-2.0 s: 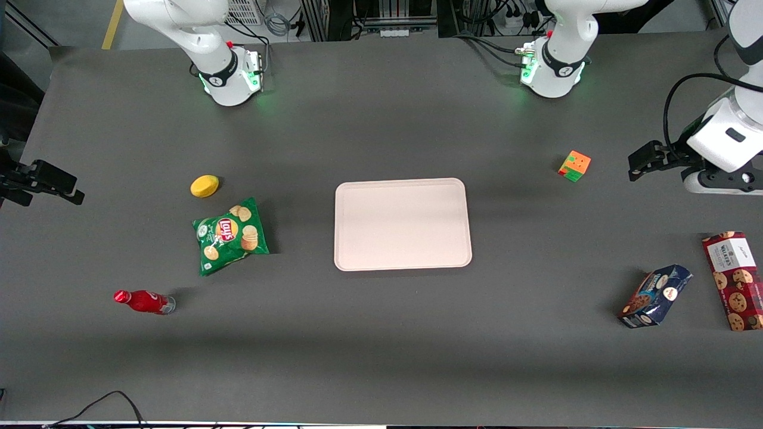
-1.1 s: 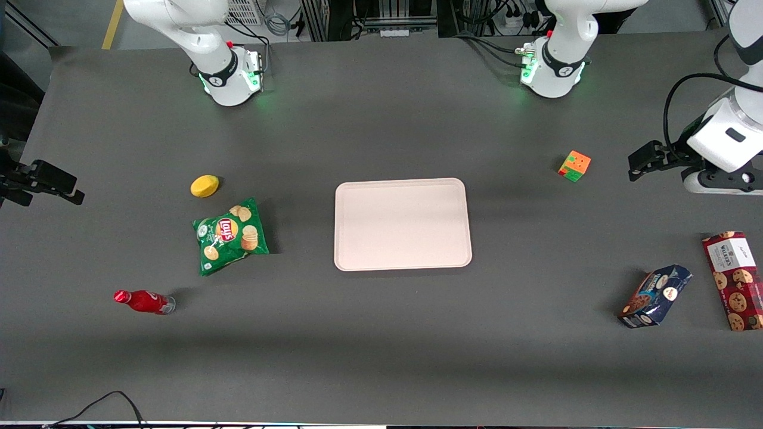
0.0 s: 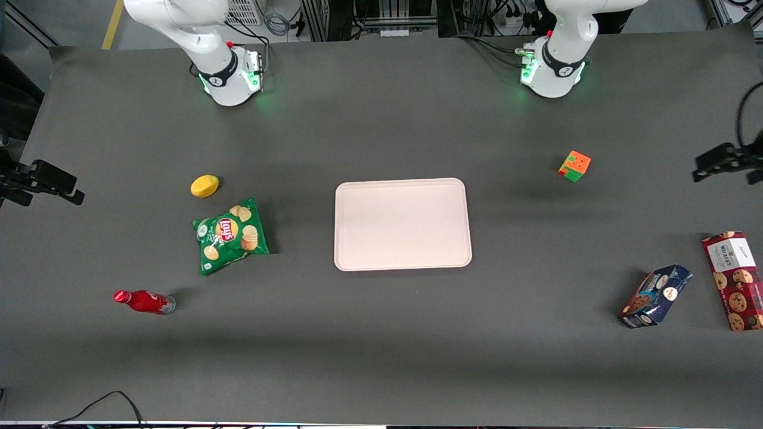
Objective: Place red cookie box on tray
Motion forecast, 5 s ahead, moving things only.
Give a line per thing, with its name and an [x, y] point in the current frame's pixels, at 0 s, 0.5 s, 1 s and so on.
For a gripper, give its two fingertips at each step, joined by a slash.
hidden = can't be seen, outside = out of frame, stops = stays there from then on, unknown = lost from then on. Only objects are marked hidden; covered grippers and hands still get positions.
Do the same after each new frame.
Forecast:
red cookie box: [736, 281] [736, 281] [736, 281] [736, 281] [736, 281] [736, 281] [736, 281] [736, 281] [750, 282] [762, 264] [762, 228]
gripper: [694, 178]/[745, 180] outside outside [738, 256]/outside [731, 258]/outside [720, 269]/[755, 265] [721, 287]/[757, 284] [727, 289]/[745, 288] [738, 293]/[749, 293] outside outside

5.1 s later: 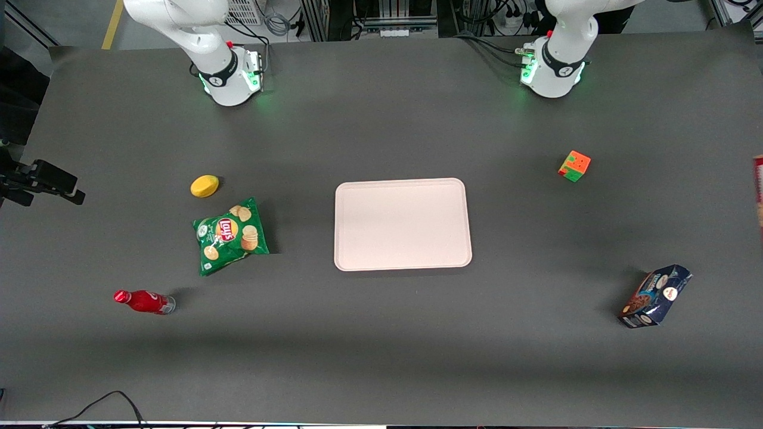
red cookie box: [762, 219] [656, 216] [554, 208] [469, 192] [445, 198] [444, 202] [444, 207] [445, 212] stops
gripper: outside [660, 230]/[672, 229] [528, 220]/[540, 219] [461, 201]/[472, 200] [439, 203]/[449, 203] [438, 207]/[448, 206] [437, 218]/[446, 218] [437, 218]/[445, 218] [442, 225]/[450, 224] [435, 225]/[457, 223] [431, 225]/[462, 222]

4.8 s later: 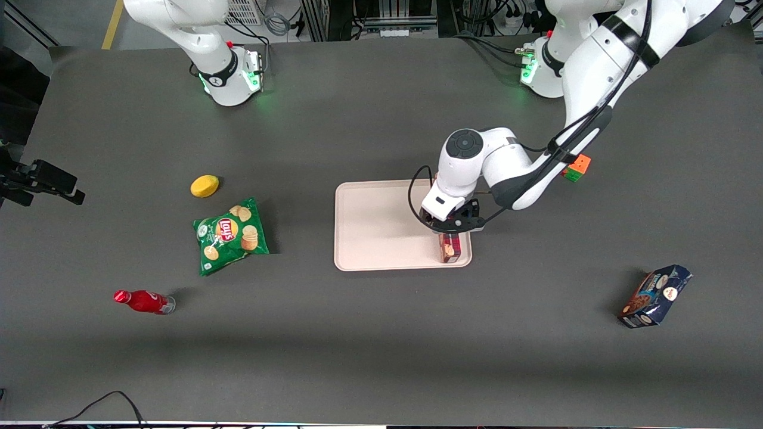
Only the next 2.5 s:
gripper: [431, 224]/[462, 222] [426, 221]/[459, 217] [444, 186]/[486, 184] [552, 190]/[601, 187] [620, 190]/[668, 185] [610, 186]/[656, 182]

